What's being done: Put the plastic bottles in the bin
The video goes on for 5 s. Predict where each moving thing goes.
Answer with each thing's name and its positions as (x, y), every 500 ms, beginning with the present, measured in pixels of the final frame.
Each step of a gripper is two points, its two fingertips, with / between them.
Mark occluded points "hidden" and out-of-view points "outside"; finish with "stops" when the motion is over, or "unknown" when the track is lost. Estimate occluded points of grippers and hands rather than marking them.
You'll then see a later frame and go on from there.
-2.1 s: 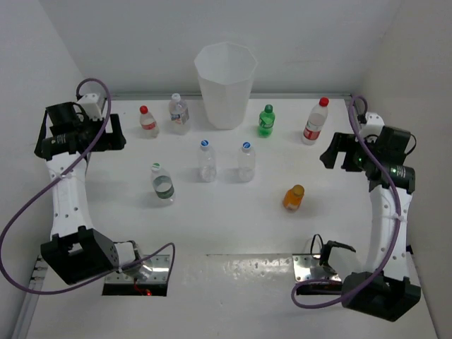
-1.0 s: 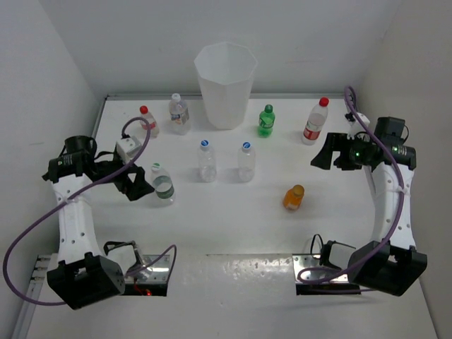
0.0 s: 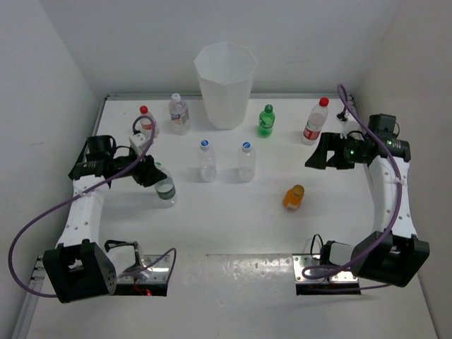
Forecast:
clear bottle with dark green label: (164, 184) (162, 162) (188, 81) (212, 47) (215, 59) hidden hidden hidden hidden hidden hidden
clear bottle with blue cap: (246, 162) (246, 162) (246, 162) (246, 162) (246, 162) (246, 162) (246, 162) (246, 161) (244, 116) (241, 45) (234, 56)
robot's left gripper: (159, 167)/(166, 175) (156, 145)/(163, 152) (157, 53)/(168, 60) (199, 21)/(210, 26) (201, 35)/(223, 42) (160, 23)/(190, 33) (138, 92)/(164, 99) (139, 111)/(163, 116) (153, 135)/(172, 145) (172, 160)/(187, 175) (180, 158)/(195, 173)
robot's right gripper: (307, 163)/(325, 163) (306, 163)/(323, 163) (299, 166)/(315, 163) (295, 159)/(314, 153) (277, 161)/(294, 150) (253, 160)/(269, 147) (241, 166)/(256, 153) (239, 162)/(250, 151) (240, 120)/(247, 111) (237, 35)/(249, 25) (227, 56)/(248, 45)

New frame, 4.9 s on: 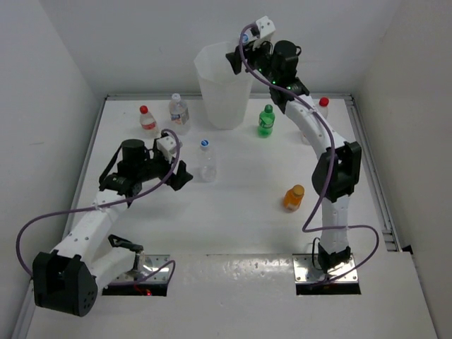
clear bottle with blue cap: (206, 162) (206, 162) (207, 161) (213, 85) (221, 51) (220, 83) (222, 90) (221, 92) (222, 92) (222, 92) hidden
tall bottle with red cap and label: (315, 122) (315, 122) (315, 122) (315, 122) (315, 122) (315, 122) (315, 122) (316, 122) (319, 97) (275, 27) (231, 62)
robot's left gripper: (177, 159)/(192, 175) (193, 154)/(207, 169) (209, 146)/(217, 154) (214, 79)/(222, 87) (211, 15)/(224, 21) (210, 39)/(232, 47) (166, 7)/(199, 22) (163, 45)/(192, 56) (99, 68)/(128, 66) (115, 133)/(138, 130) (116, 137)/(139, 135)
robot's right gripper: (228, 53)/(245, 43) (246, 56)/(269, 45) (311, 102)/(337, 98) (333, 138)/(358, 143) (324, 151)/(347, 154) (325, 144)/(348, 146) (315, 130)/(336, 129) (307, 112)/(326, 109) (315, 98)/(324, 97) (271, 19)/(281, 13) (225, 54)/(236, 48)

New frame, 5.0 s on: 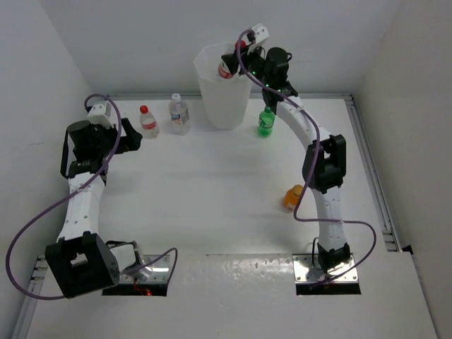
clear bottle with dark green label: hidden (224, 94) (231, 94) stops
tall bottle with red cap and label: (230, 62) (234, 82) (221, 88) stops
small bottle with red cap and label: (148, 122) (148, 122) (149, 122) (147, 107) (142, 56) (219, 37) (221, 82) stops
orange bottle: (294, 198) (294, 198) (294, 198) (294, 198) (294, 198) (294, 198) (294, 198) (294, 198) (294, 198) (292, 196) (284, 128)
robot's left gripper: (116, 137)/(139, 135) (129, 135)/(150, 134) (136, 118)/(156, 117) (142, 114)/(154, 114) (125, 49)/(142, 53) (208, 25)/(223, 32) (212, 53)/(234, 60) (204, 33)/(229, 42) (202, 47)/(226, 55) (175, 48)/(200, 53) (137, 96)/(161, 95)
robot's right gripper: (225, 54)/(236, 48) (229, 51)/(249, 39) (288, 77)/(310, 67) (309, 150)/(329, 143) (301, 183)/(320, 174) (304, 189)/(325, 183) (298, 199)/(318, 193) (293, 198)/(312, 191) (290, 198)/(310, 188) (290, 198)/(300, 192) (284, 140)/(295, 132)

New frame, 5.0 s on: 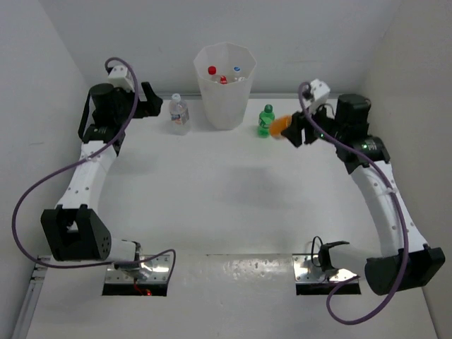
orange bottle: (284, 126) (247, 51) (239, 72) stops
clear bottle with white cap and blue label: (179, 114) (179, 114) (179, 114) (179, 114) (174, 105) (162, 49) (206, 51) (212, 64) (211, 68) stops
green bottle: (266, 121) (266, 121) (266, 121) (266, 121) (266, 121) (266, 121) (266, 121) (266, 121) (266, 121) (266, 121) (271, 94)
robot's left gripper: (137, 100)/(160, 99) (134, 134)/(157, 135) (148, 124)/(169, 127) (170, 98)/(190, 102) (174, 99)/(186, 101) (148, 28)/(164, 30) (201, 27)/(215, 32) (195, 23)/(218, 28) (132, 13)/(161, 17) (127, 54)/(150, 51) (128, 63)/(150, 58)
robot's right gripper: (283, 130)/(295, 122) (243, 52)/(254, 44) (230, 67)/(248, 56) (259, 58)/(280, 46) (296, 121)/(317, 115) (293, 136)/(314, 132) (290, 144)/(310, 139) (284, 145)/(304, 138) (271, 134)/(289, 124) (260, 115)/(276, 105) (259, 119)/(268, 113)

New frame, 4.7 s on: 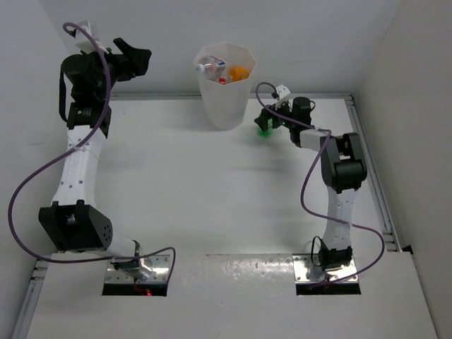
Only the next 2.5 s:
clear bottle with white cap and blue label: (211, 68) (211, 68) (211, 68) (215, 68) (222, 69) (225, 69)
green bottle: (266, 121) (275, 70) (262, 41) (239, 50) (242, 61) (243, 60)
robot's left gripper: (125, 55)/(147, 50) (130, 75)/(152, 71) (130, 83)/(151, 79) (131, 91)/(151, 86) (116, 96)/(138, 89) unknown
robot's right gripper: (256, 119)/(270, 110) (265, 102)/(274, 97) (251, 9)/outside (226, 47)/(243, 36) (243, 22)/(269, 5) unknown

